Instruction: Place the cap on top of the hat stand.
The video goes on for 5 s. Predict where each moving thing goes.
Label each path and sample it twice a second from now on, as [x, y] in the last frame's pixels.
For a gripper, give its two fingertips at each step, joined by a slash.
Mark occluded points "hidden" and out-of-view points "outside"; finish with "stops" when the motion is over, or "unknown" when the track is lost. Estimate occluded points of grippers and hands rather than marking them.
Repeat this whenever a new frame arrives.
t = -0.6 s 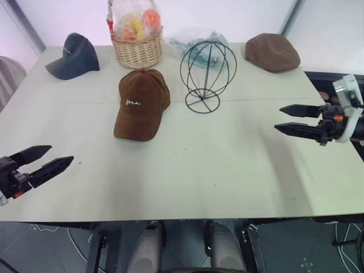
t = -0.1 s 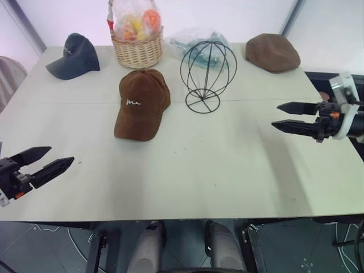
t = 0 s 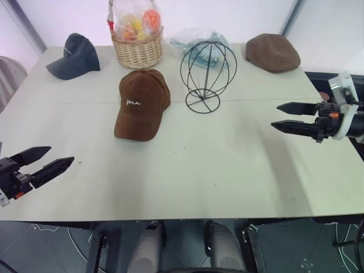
brown baseball cap: [142, 104] [142, 104] [142, 104] [142, 104] [142, 104] [131, 75] [120, 46] [194, 18] [209, 46] [214, 58] [214, 70]
left gripper: [52, 147]/[75, 158] [44, 141]/[64, 159] [35, 135]/[53, 160] [85, 127]/[94, 147] [121, 122]/[125, 139] [122, 98]/[124, 109] [122, 75]/[123, 79] [194, 40]/[194, 45] [211, 71]/[211, 75] [218, 83]/[217, 87] [217, 95]/[217, 98]
right gripper: [276, 107]/[271, 124] [269, 105]/[264, 121] [262, 102]/[258, 117] [260, 106]/[256, 122] [262, 107]/[258, 123] [275, 98]/[269, 114] [288, 89]/[280, 105] [314, 77]/[304, 90] [330, 70]/[318, 82] [325, 74]/[313, 86] [324, 76]/[312, 88]

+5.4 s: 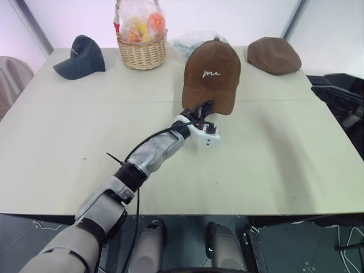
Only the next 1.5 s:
left gripper: [213, 101]/[213, 105] [209, 102]/[209, 107] [211, 97]/[207, 116] [180, 107]/[187, 129]
right gripper: [323, 75]/[311, 87] [321, 76]/[309, 88] [320, 75]/[308, 86] [304, 96]/[292, 108]

